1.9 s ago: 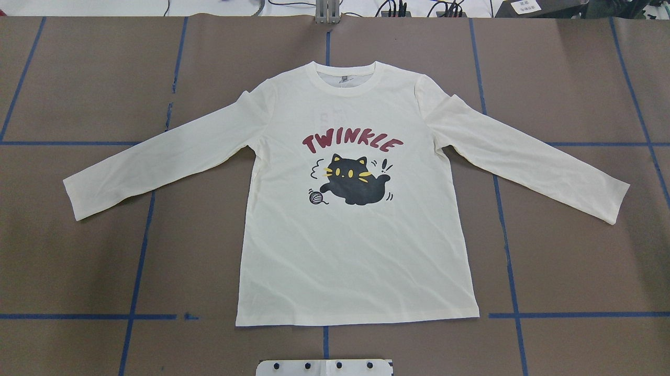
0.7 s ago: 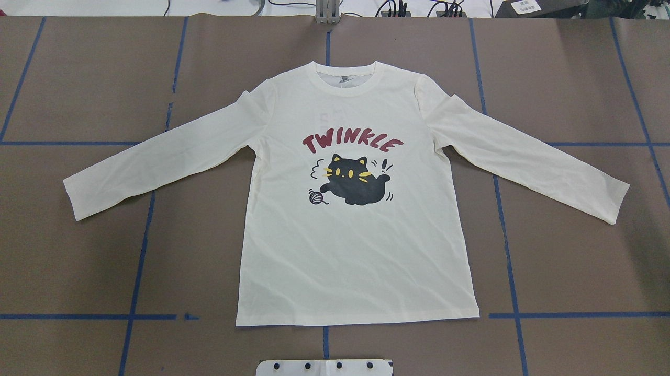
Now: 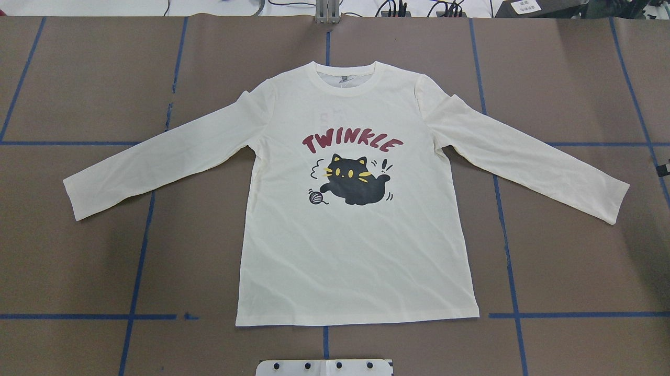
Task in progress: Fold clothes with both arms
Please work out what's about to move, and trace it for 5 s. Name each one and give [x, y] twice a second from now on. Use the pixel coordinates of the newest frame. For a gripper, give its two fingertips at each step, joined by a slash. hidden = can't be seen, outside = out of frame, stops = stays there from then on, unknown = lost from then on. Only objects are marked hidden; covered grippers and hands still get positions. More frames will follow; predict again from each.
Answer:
white long-sleeve cat shirt: [350, 191] [350, 191] [350, 191] [350, 191] [350, 191] [350, 191] [348, 190] [341, 189] [333, 191] [328, 193] [328, 193]
robot's right gripper: [660, 171]/outside [620, 190]/[655, 186] [604, 201]/[638, 197] [605, 206]/[639, 202] [605, 205]/[629, 202] [608, 203]/[614, 203] [599, 189]/[600, 189] [521, 139]/[521, 139] [416, 93]/[417, 93] [299, 77]/[300, 77] [274, 108]/[275, 109]

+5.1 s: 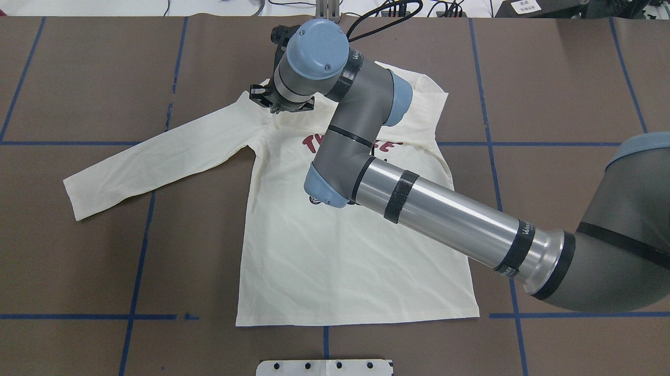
robot's left gripper: outside outside outside outside/[22, 115] [42, 143]/[79, 138] [52, 174]/[89, 166] [50, 189]/[87, 182] [53, 195]/[91, 188] [58, 195]/[90, 189] [68, 193]/[84, 190] [77, 191]/[79, 191]
robot's right gripper: [273, 109]/[274, 109] [239, 87]/[262, 91] [235, 85]/[274, 95] [268, 91]/[307, 101] [375, 95]/[417, 99] [512, 104]/[553, 100] [572, 115]/[612, 109] stops

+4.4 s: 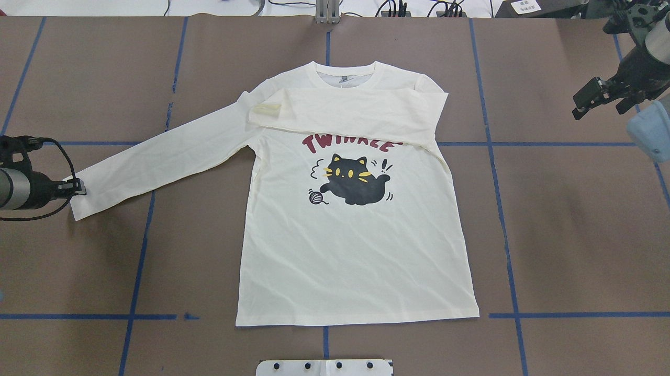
white long-sleeve cat shirt: [328, 193] [329, 193] [331, 193] [335, 193] [341, 193] [347, 195] [351, 196] stops
robot's left gripper: [67, 193]/[85, 190] [75, 192]/[80, 191] [87, 186]/[88, 186] [140, 150]/[141, 149] [208, 96]/[209, 95] [304, 55]/[304, 55] [378, 61]/[379, 61] [385, 54]/[386, 54] [402, 66]/[403, 65] [415, 83]/[415, 83] [424, 95]/[425, 95]
robot's right gripper: [576, 116]/[617, 111] [576, 116]/[617, 111] [585, 117]/[626, 112] [610, 129]/[653, 125] [630, 141]/outside [635, 146]/outside stops

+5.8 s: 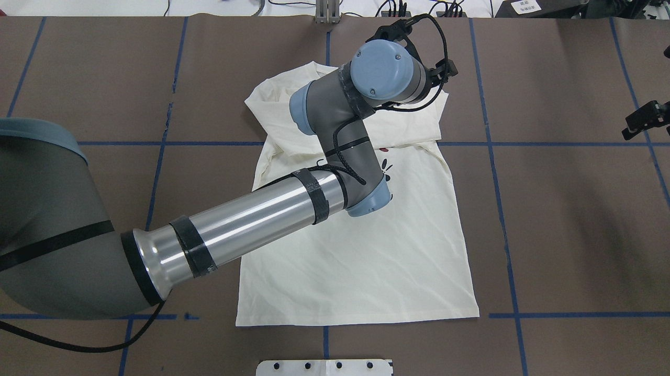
robot's left gripper: [405, 98]/[442, 79] [360, 92]/[396, 77] [295, 116]/[332, 107] [227, 144]/[267, 139] [195, 169]/[236, 165] [196, 180]/[237, 177] [197, 181]/[238, 178] [198, 180]/[239, 178] [199, 180]/[240, 178] [198, 181]/[240, 178] [201, 206]/[242, 201]
robot's right gripper: [626, 136]/[667, 133] [614, 129]/[655, 127] [582, 126]/[621, 130] [552, 164]/[590, 171] [493, 226]/[533, 234] [458, 276]/[497, 283] [454, 291]/[492, 296] [453, 299]/[489, 303] [459, 303]/[480, 305] [466, 305]/[472, 306] [466, 303]/[467, 303]

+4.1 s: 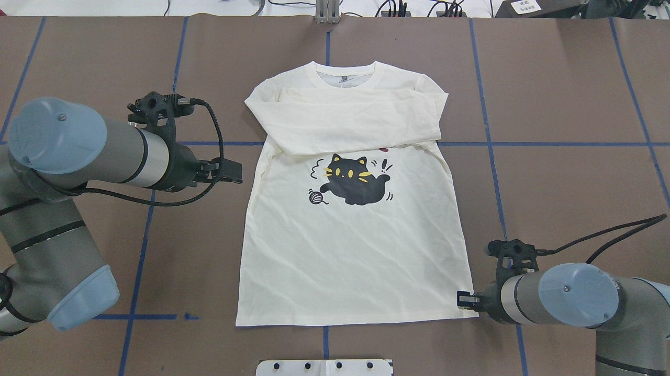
robot's left gripper: [199, 180]/[240, 178] [198, 181]/[239, 178] [207, 226]/[247, 219] [227, 289]/[266, 280] [224, 311]/[260, 303] [223, 317]/[255, 310] [231, 316]/[251, 312] [235, 316]/[250, 313] [231, 317]/[252, 313] [235, 318]/[252, 314] [244, 317]/[245, 316]
robot's right gripper: [462, 304]/[476, 305] [468, 305]/[469, 305] [466, 303]/[467, 303] stops

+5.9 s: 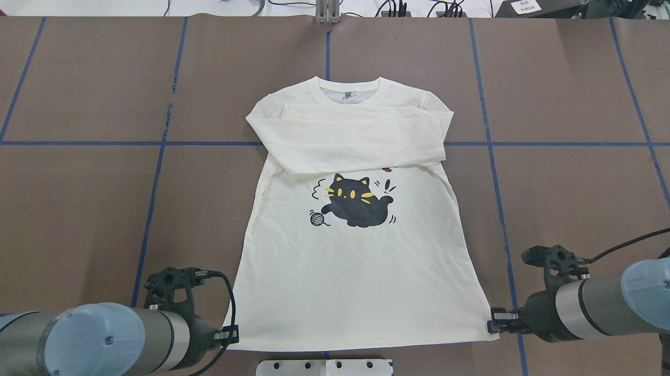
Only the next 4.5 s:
white long-sleeve cat shirt: [355, 222] [353, 250] [352, 246] [349, 221] [349, 202] [351, 189] [351, 181] stops
robot's left gripper: [225, 338]/[226, 338] outside outside [213, 320]/[215, 320] [235, 240]/[237, 240] [227, 190]/[229, 190] [235, 163]/[236, 163] [227, 168]/[228, 168] [220, 176]/[221, 176] [229, 170]/[230, 170]
robot's right gripper: [489, 327]/[490, 327] [500, 358]/[501, 358] [489, 343]/[490, 343] [473, 272]/[473, 272] [470, 202]/[470, 202] [468, 157]/[469, 157] [456, 124]/[457, 124] [462, 121]/[463, 121] [476, 124]/[477, 125] [467, 114]/[467, 114]

